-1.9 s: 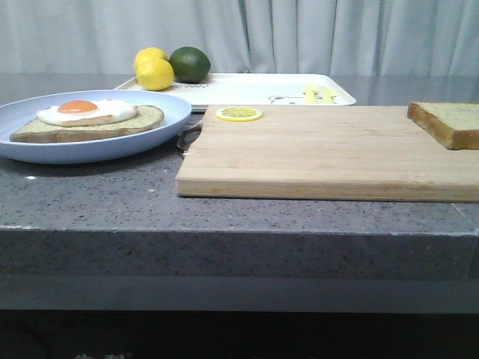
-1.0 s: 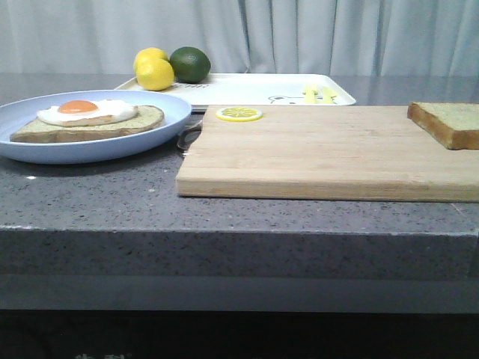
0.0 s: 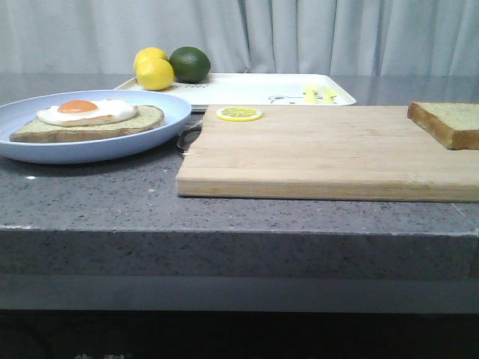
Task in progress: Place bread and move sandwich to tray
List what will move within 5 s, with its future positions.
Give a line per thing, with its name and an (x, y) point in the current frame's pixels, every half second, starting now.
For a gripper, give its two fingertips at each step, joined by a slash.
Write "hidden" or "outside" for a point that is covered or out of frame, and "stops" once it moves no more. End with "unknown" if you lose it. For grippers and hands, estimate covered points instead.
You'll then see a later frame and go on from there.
plain bread slice: (454, 124) (454, 124) (454, 124) (454, 124) (454, 124) (454, 124) (445, 108) (424, 70) (400, 32) (185, 34) (73, 78)

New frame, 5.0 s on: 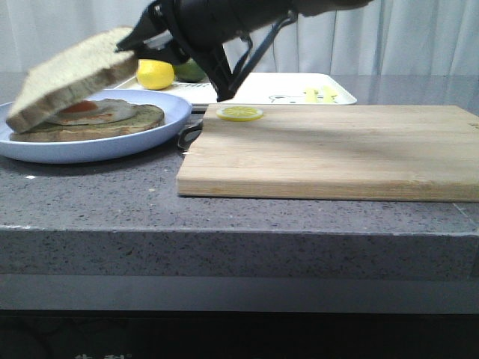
plain bread slice: (73, 78) (73, 89) (74, 95) (76, 96) (76, 96) (76, 96) (76, 96) (76, 96) (76, 96) (74, 97) (71, 96)
toast with fried egg: (88, 123) (88, 123) (88, 123) (88, 123) (88, 123) (88, 123) (88, 123) (88, 123) (88, 123) (84, 125) (78, 124)
right gripper: (117, 47)/(131, 57) (119, 68)/(142, 88) (175, 39)/(189, 50) outside outside outside outside outside outside outside outside

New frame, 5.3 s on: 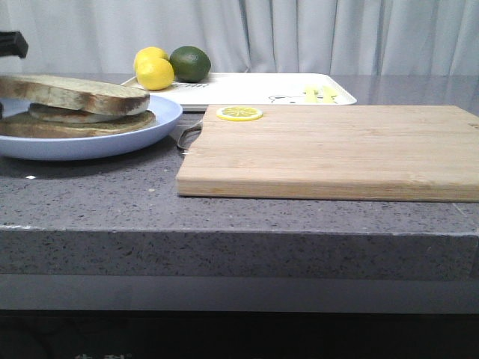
plain bread slice: (71, 94) (78, 48) (127, 1) (187, 28) (214, 61) (216, 61) (223, 64) (229, 66) stops
light blue plate: (75, 126) (86, 80) (125, 21) (192, 55) (219, 84) (223, 82) (228, 84) (233, 85) stops
toast with fried egg: (76, 120) (82, 72) (127, 14) (195, 47) (220, 77) (222, 77) (228, 80) (232, 82) stops
left gripper: (1, 114)/(0, 130) (11, 50)/(3, 63) (59, 11)/(41, 17) (136, 48)/(121, 56) (168, 79)/(154, 85) (173, 77)/(159, 85) (180, 71)/(167, 80) (183, 58)/(171, 68) (171, 19)/(162, 27) outside outside

